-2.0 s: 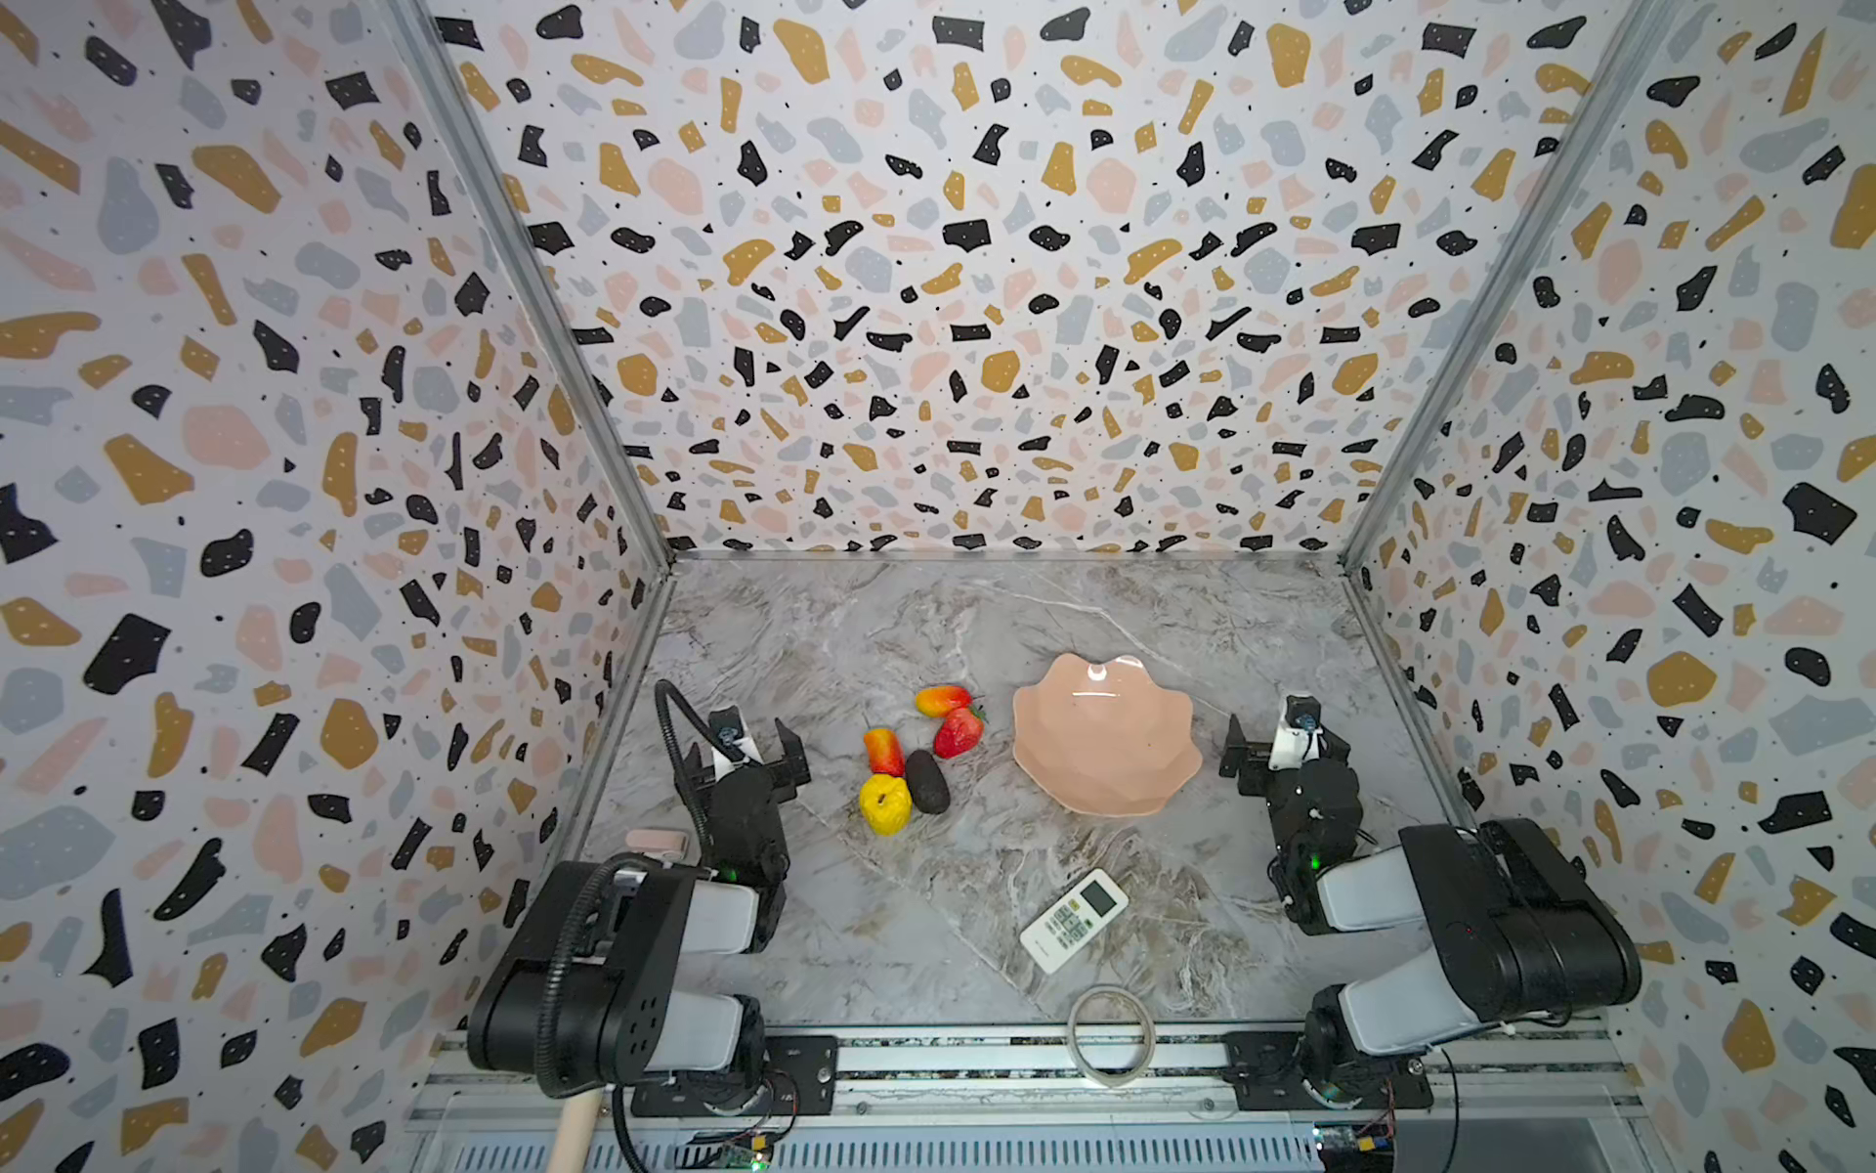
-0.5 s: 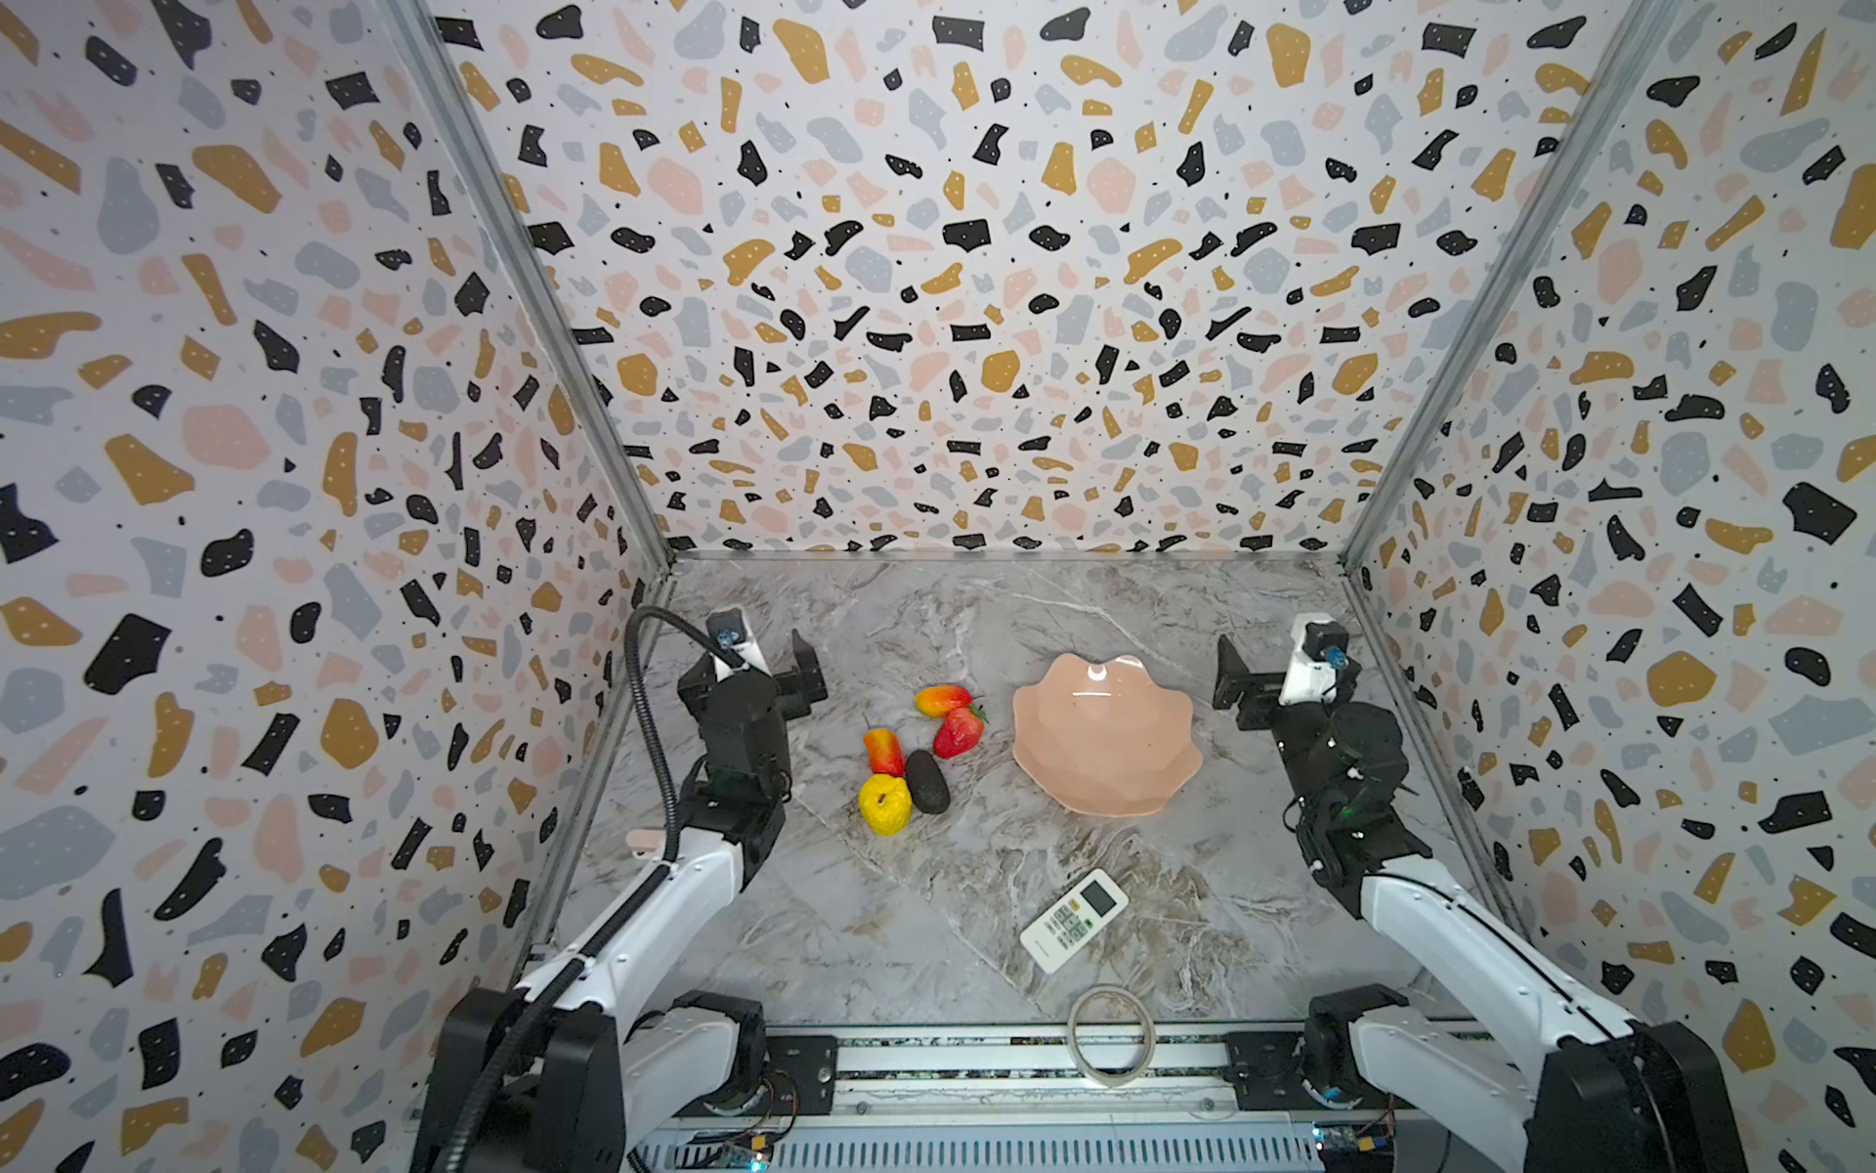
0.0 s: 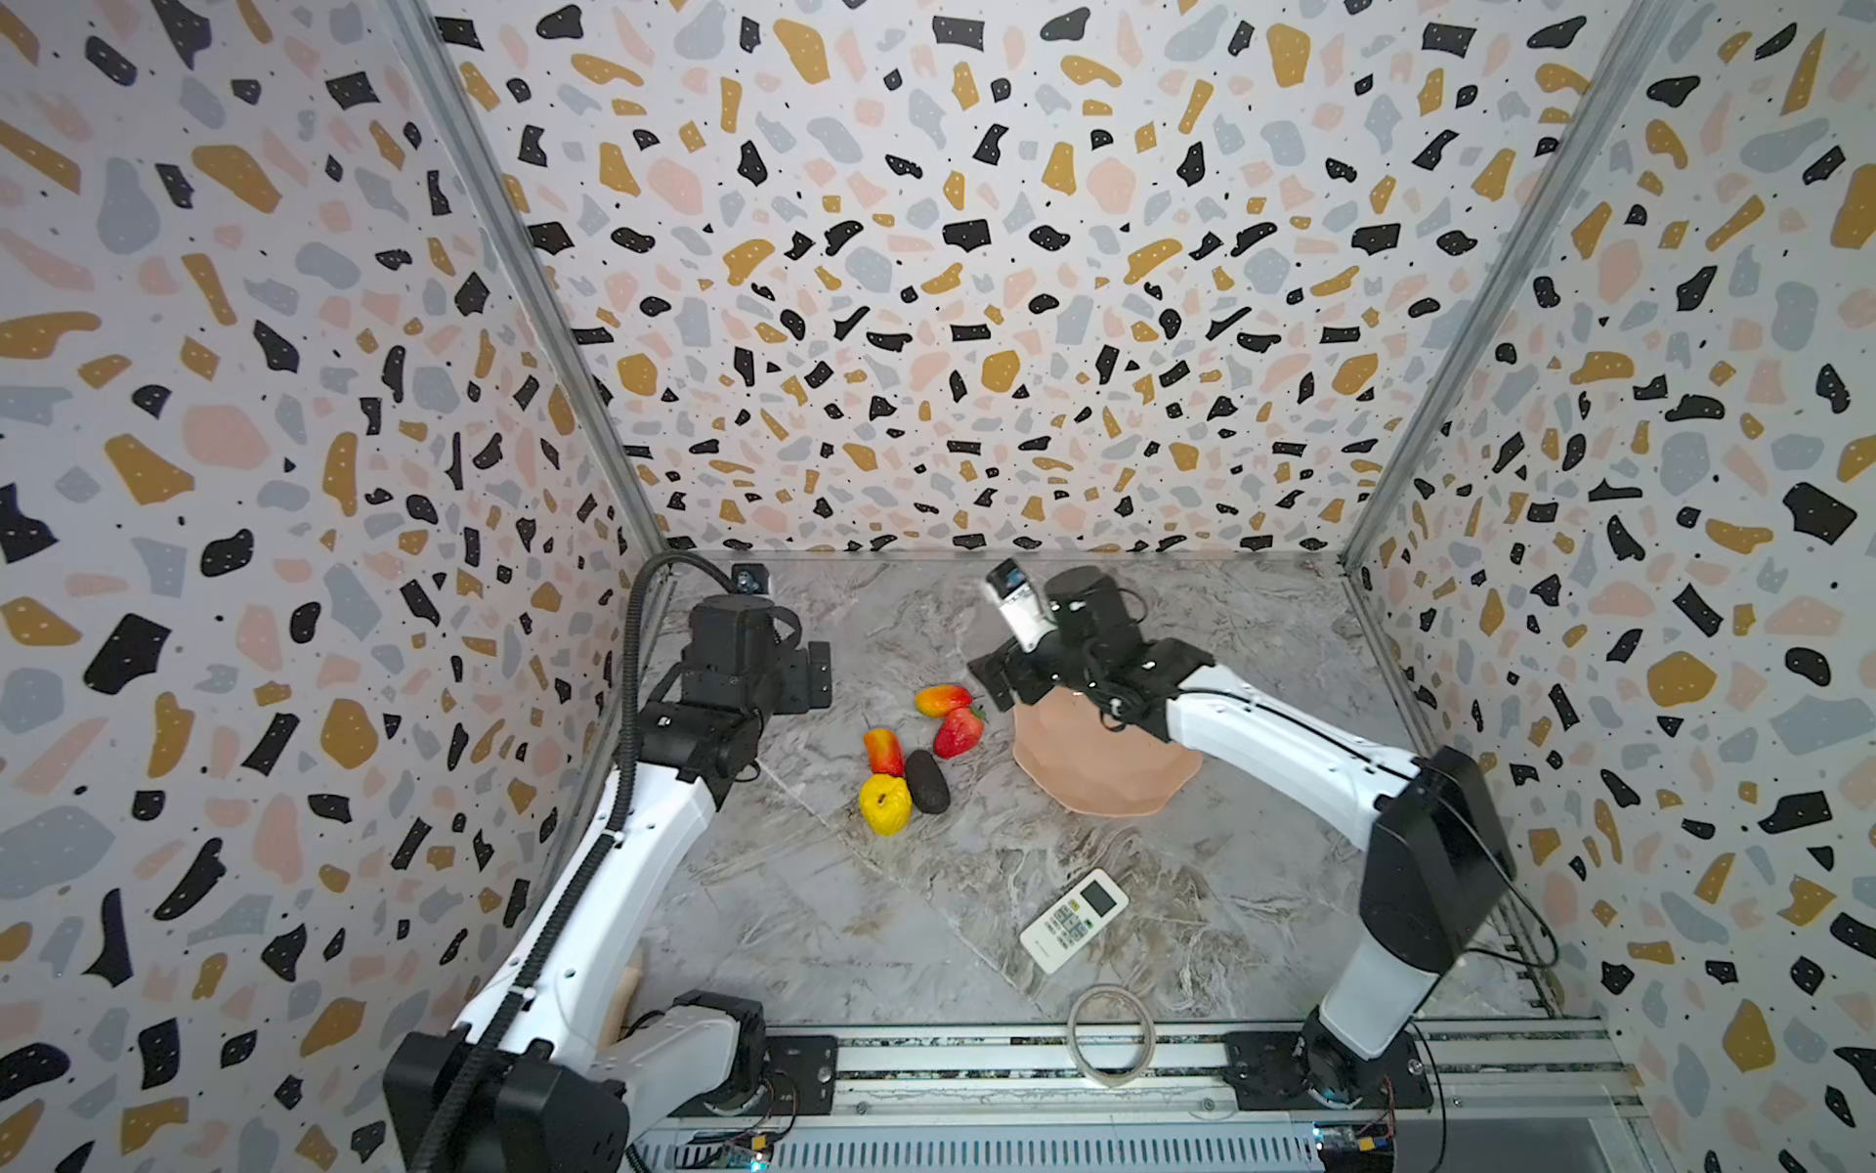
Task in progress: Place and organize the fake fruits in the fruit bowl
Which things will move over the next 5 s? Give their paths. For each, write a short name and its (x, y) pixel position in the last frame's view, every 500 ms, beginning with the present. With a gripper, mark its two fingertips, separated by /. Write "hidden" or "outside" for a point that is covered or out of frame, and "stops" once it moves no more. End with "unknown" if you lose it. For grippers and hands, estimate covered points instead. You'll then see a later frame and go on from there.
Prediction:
dark avocado: (926, 780) (926, 780) (926, 780) (923, 778) (996, 763) (1123, 741) (1112, 747) (1111, 748) hidden (1111, 748) (1111, 748)
right gripper: (973, 669)/(1005, 707) (906, 771)/(941, 812) (906, 773)/(939, 808) (904, 772)/(936, 805) (979, 758)/(1008, 791) (1106, 735)/(1129, 770) (1092, 744)/(1118, 777) (1070, 736)/(1108, 780) (921, 755)/(959, 791) (868, 795)/(906, 830) (858, 813)/(893, 843)

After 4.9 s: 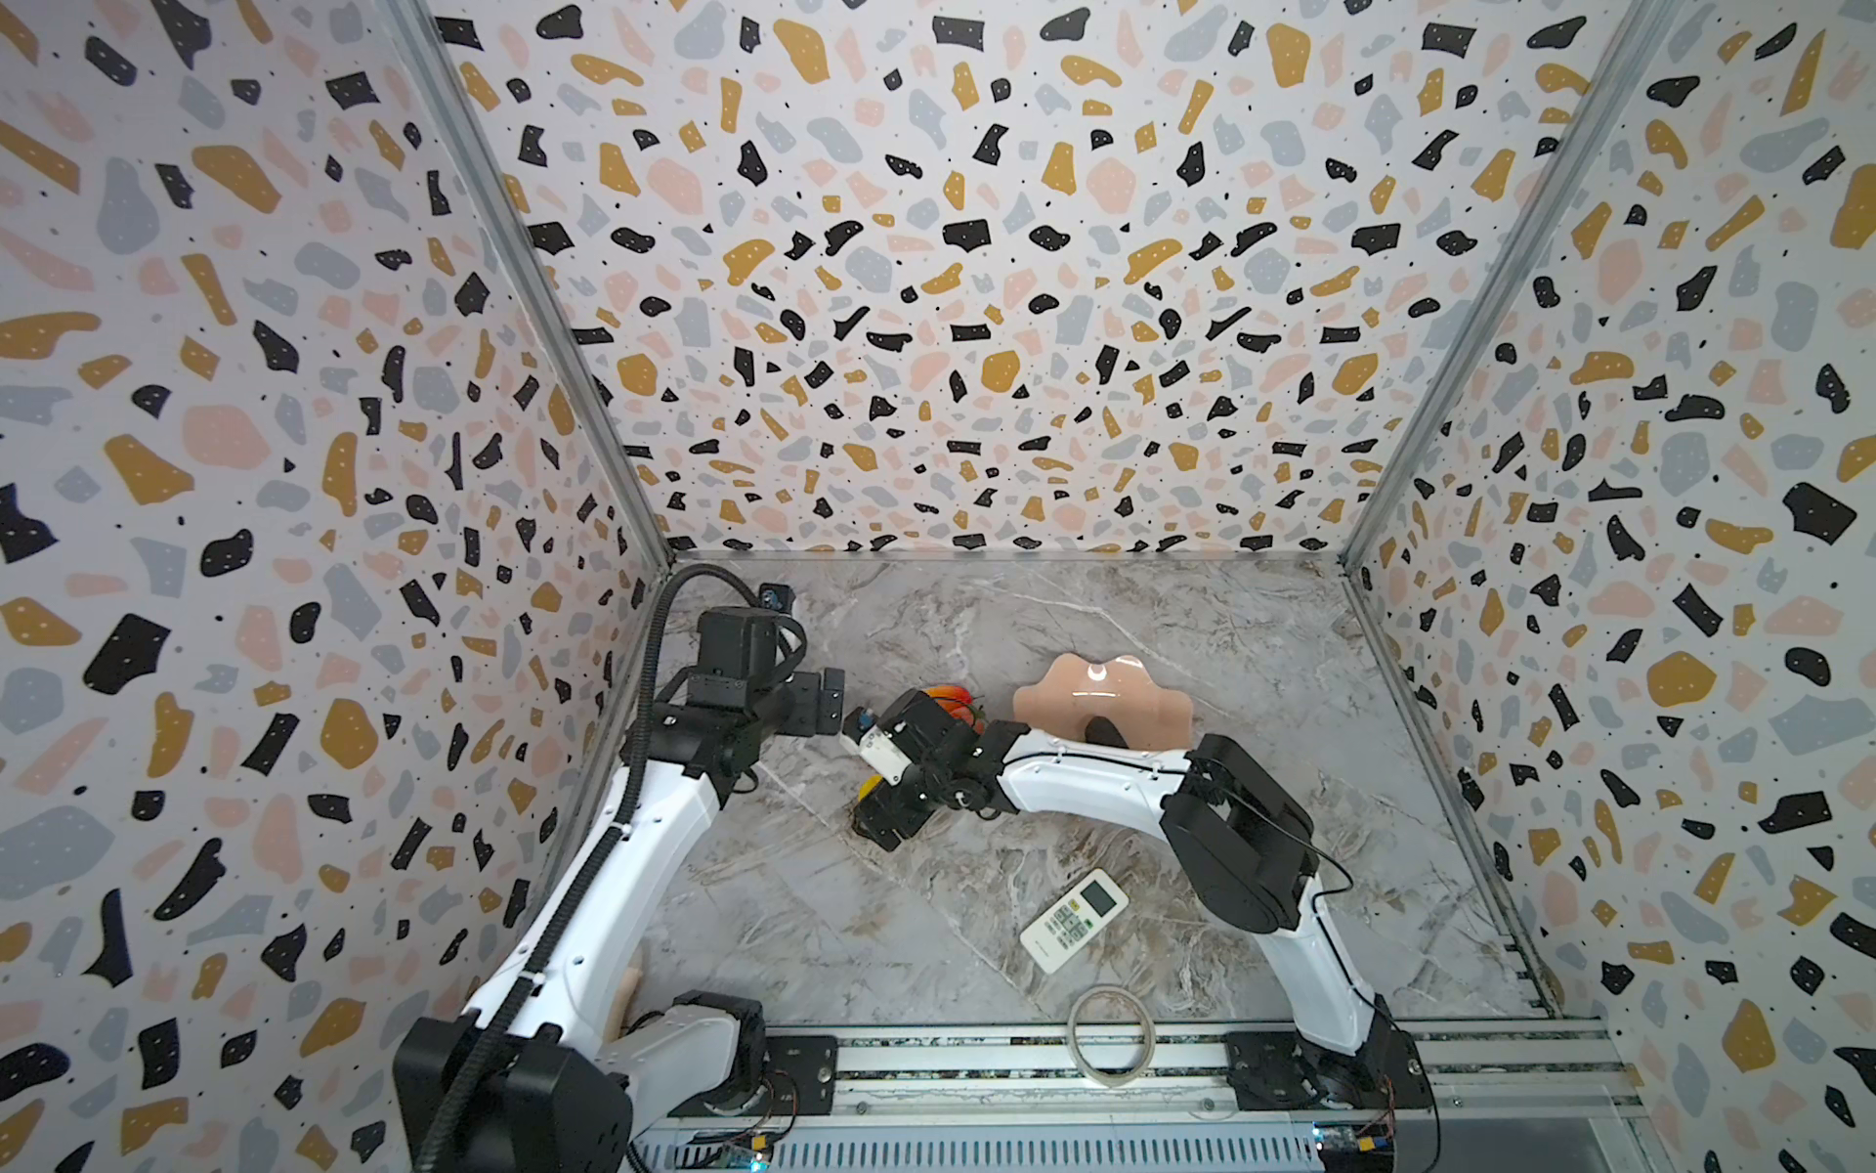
yellow apple: (885, 801) (882, 783) (1017, 689) (1064, 727) (1067, 742) stops
red-orange mango: (944, 698) (944, 698) (944, 698) (944, 698) (944, 698) (944, 698) (944, 698) hidden hidden hidden (950, 642)
right gripper: (856, 818)/(891, 847) (865, 795)/(903, 827) (1005, 704)/(1041, 742) (1049, 739)/(1082, 771) (1044, 745)/(1076, 777) (1038, 739)/(1067, 777) (990, 703)/(1021, 743) (939, 692)/(971, 727) (921, 696)/(953, 724) (931, 681)/(964, 708) (939, 654)/(974, 682)

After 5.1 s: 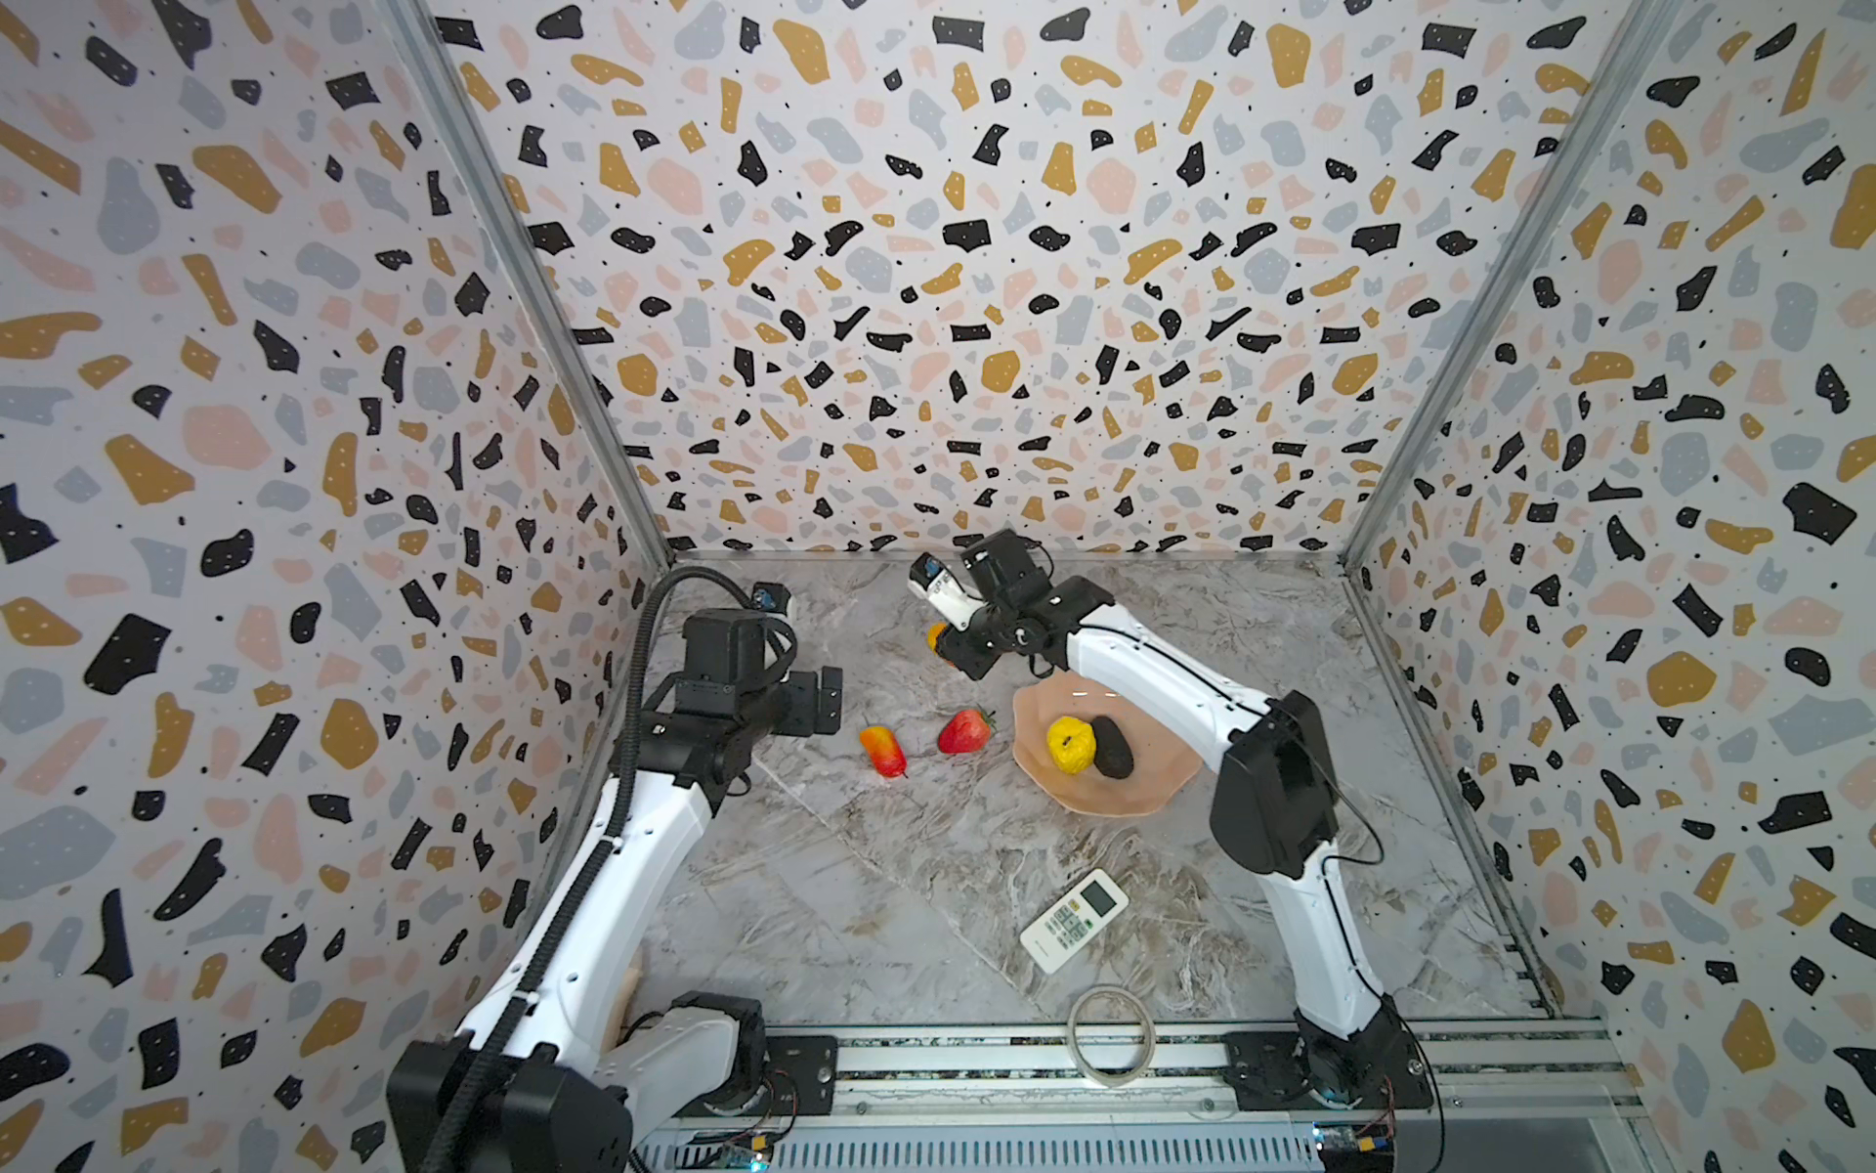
red-orange mango: (950, 642) hidden hidden hidden (1137, 727) hidden hidden hidden hidden (1134, 727) hidden
red strawberry: (964, 733) (964, 733) (964, 733) (964, 733) (964, 733) (964, 733) hidden (961, 731) (978, 718) (1040, 707) hidden
right gripper: (941, 648)/(976, 677) (1085, 677)/(1110, 709) (1123, 697)/(1144, 730) (1119, 707)/(1144, 740) (1070, 709)/(1104, 742) (921, 720)/(963, 746) (938, 747)/(981, 764) (949, 747)/(990, 761) (970, 733)/(1011, 747) (1034, 722)/(1075, 745) (1070, 765)/(1110, 790)

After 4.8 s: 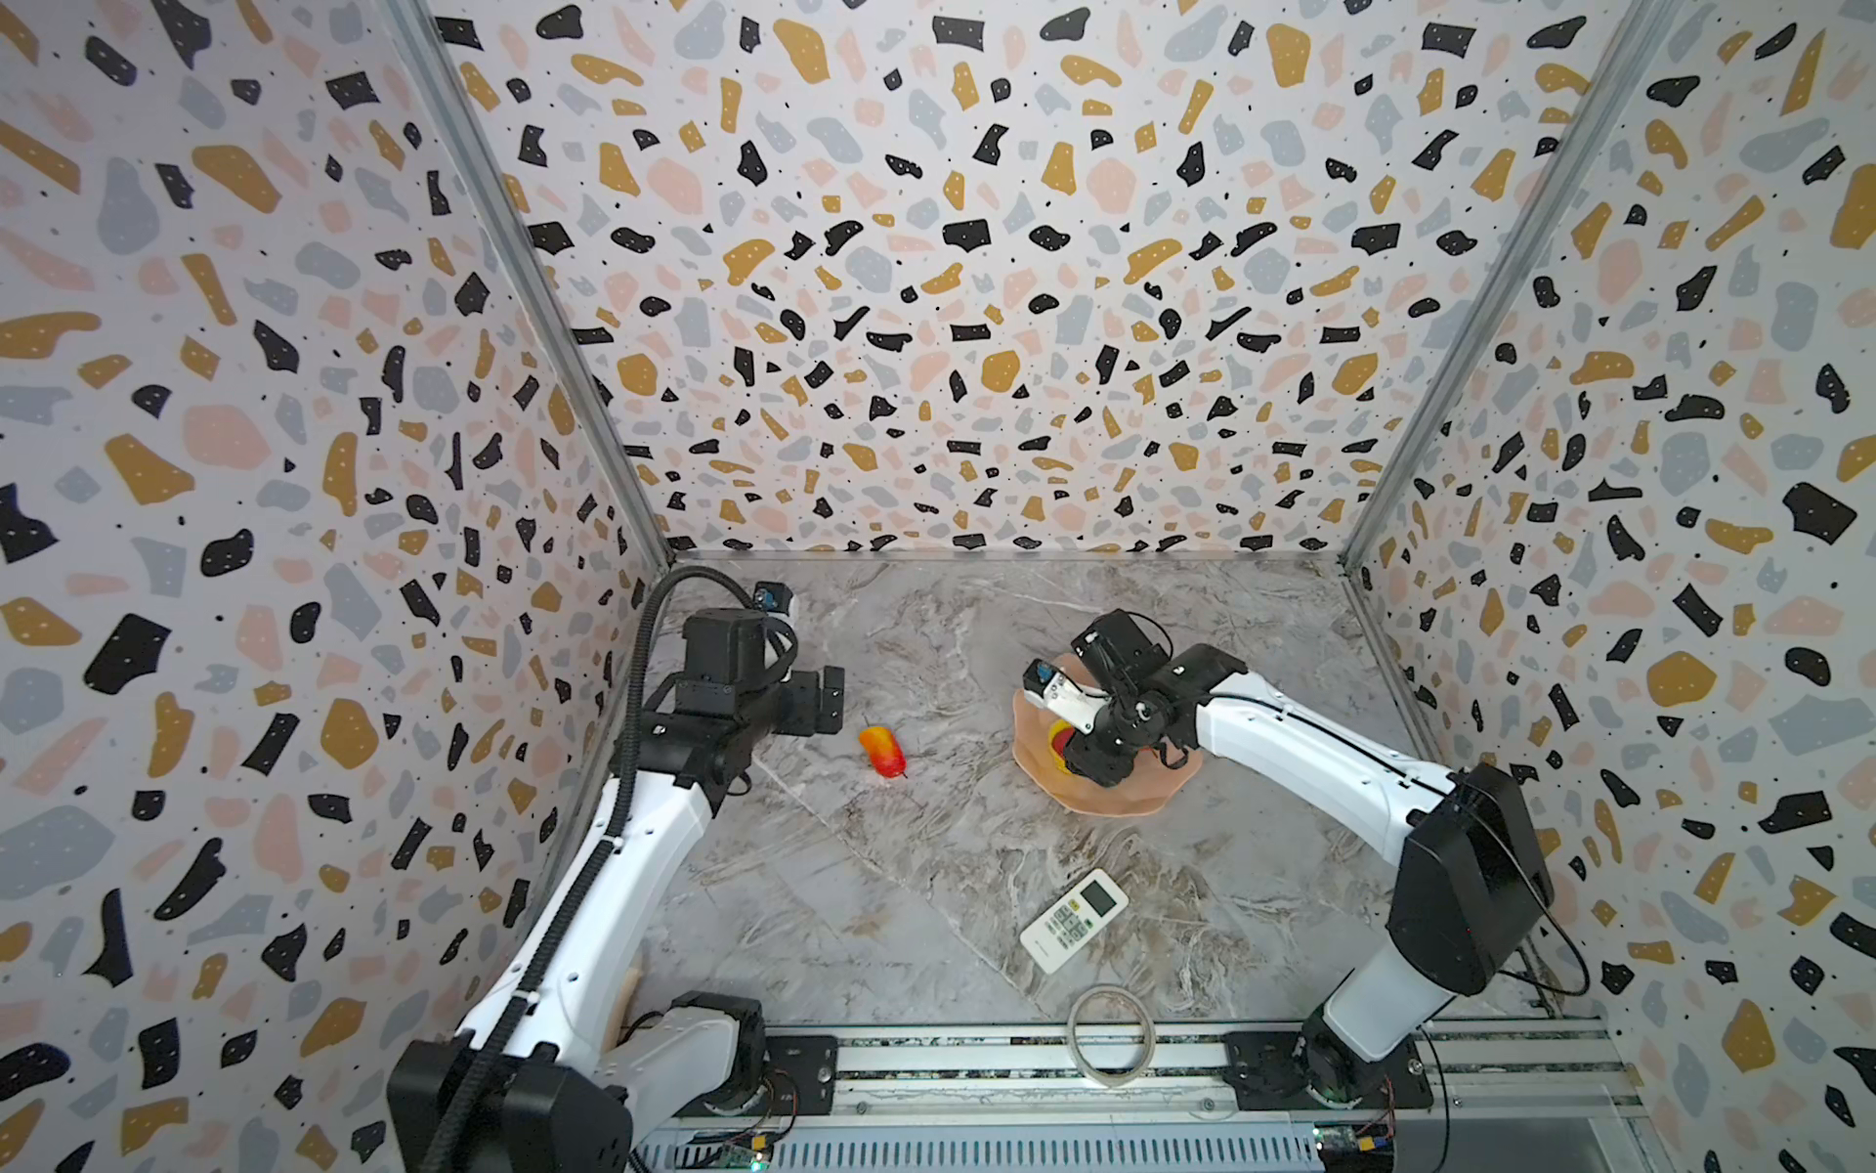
red-orange mango: (882, 751) (882, 751) (882, 751) (882, 751) (882, 751) (880, 751) (875, 749) (920, 697) (1051, 664) (1095, 670) (1084, 696)
right gripper: (1067, 760)/(1108, 783) (1076, 775)/(1115, 804) (1071, 780)/(1110, 813) (1030, 759)/(1072, 793) (945, 753)/(986, 788) (856, 758)/(889, 793) (859, 754)/(887, 787) (920, 711)/(951, 745) (1059, 685)/(1093, 718) (1108, 690)/(1147, 711) (1094, 709)/(1138, 720)

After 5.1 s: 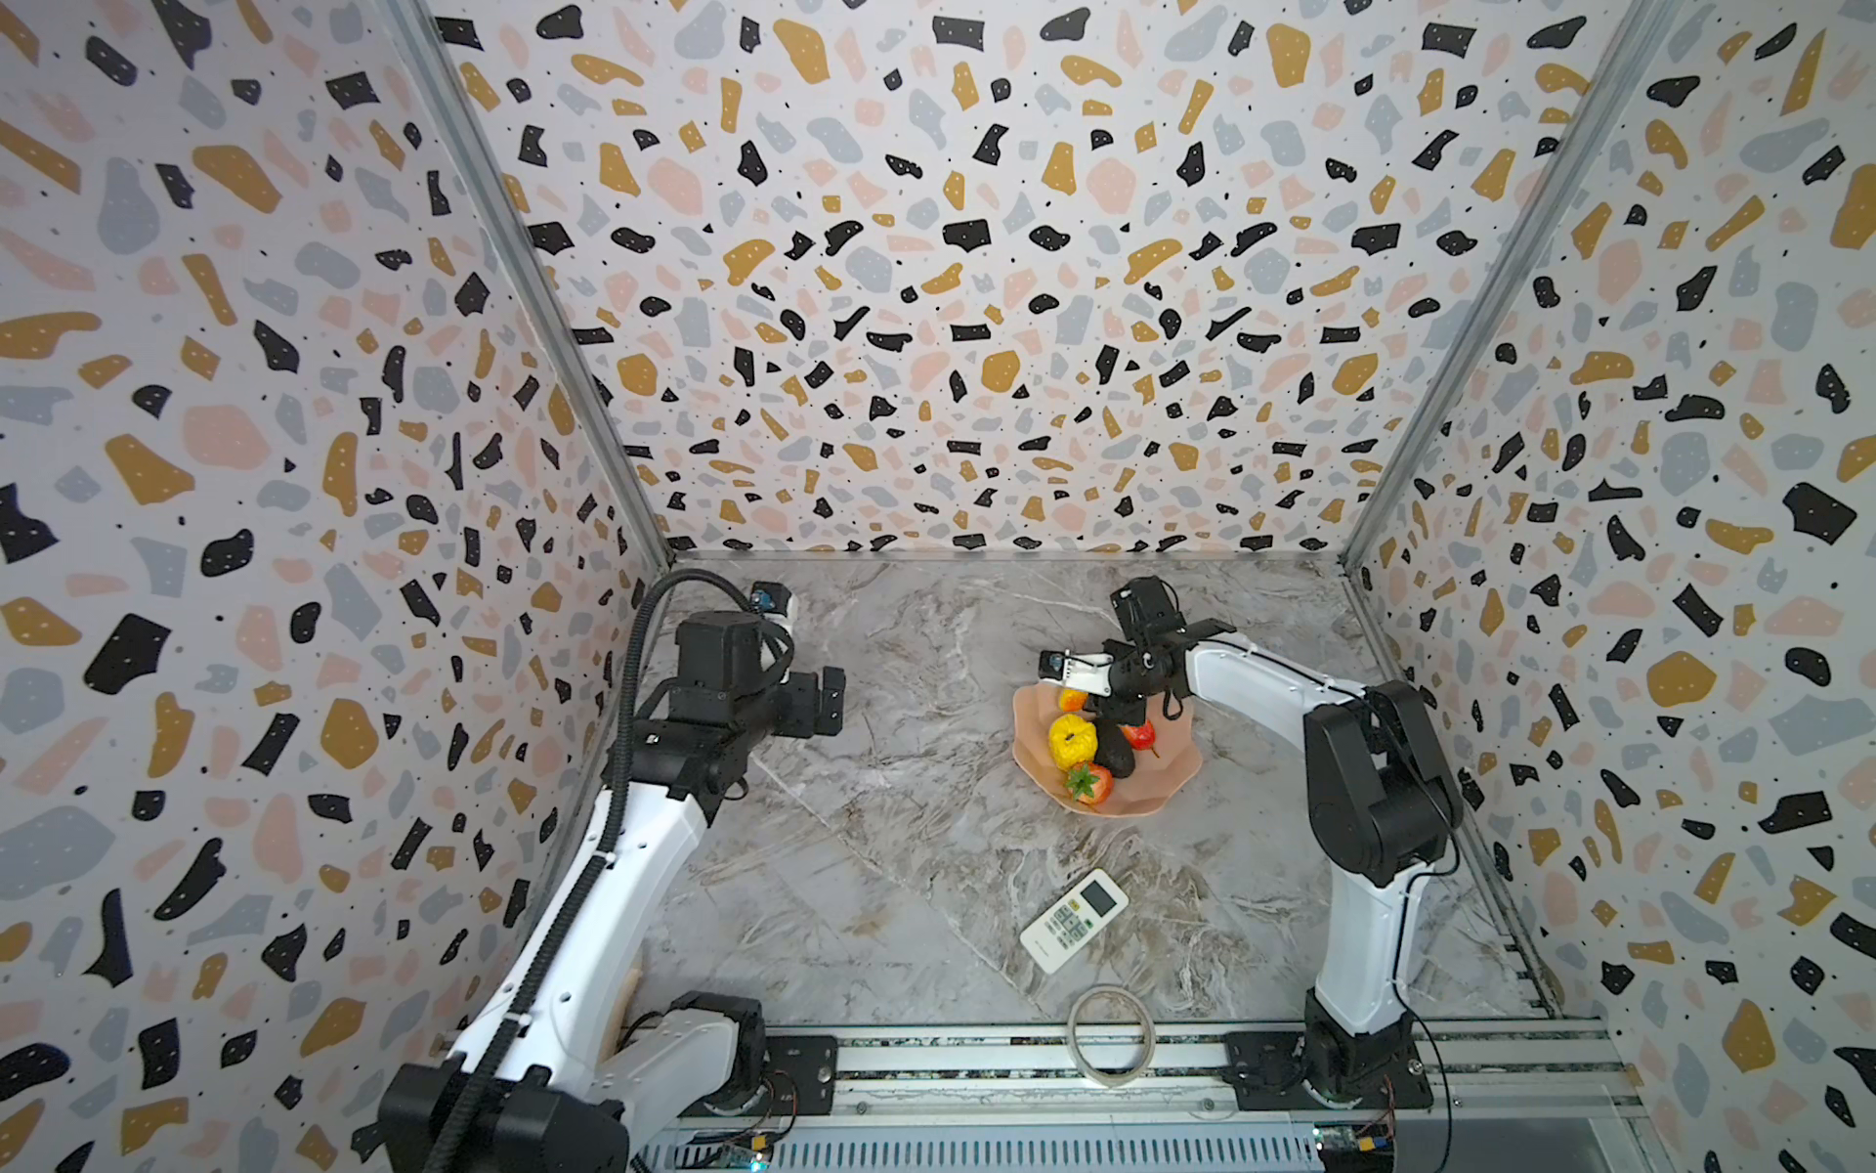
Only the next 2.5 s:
left gripper: (835, 727)/(838, 672) (835, 727)/(838, 672) (835, 727)/(838, 672) (842, 719)/(840, 665) (737, 739)/(805, 708) (691, 752)/(775, 727)
right gripper: (1091, 716)/(1134, 724) (1091, 721)/(1137, 730) (1093, 698)/(1140, 714) (1164, 696)/(1239, 671) (1237, 728)/(1327, 723) (1234, 737)/(1322, 745)

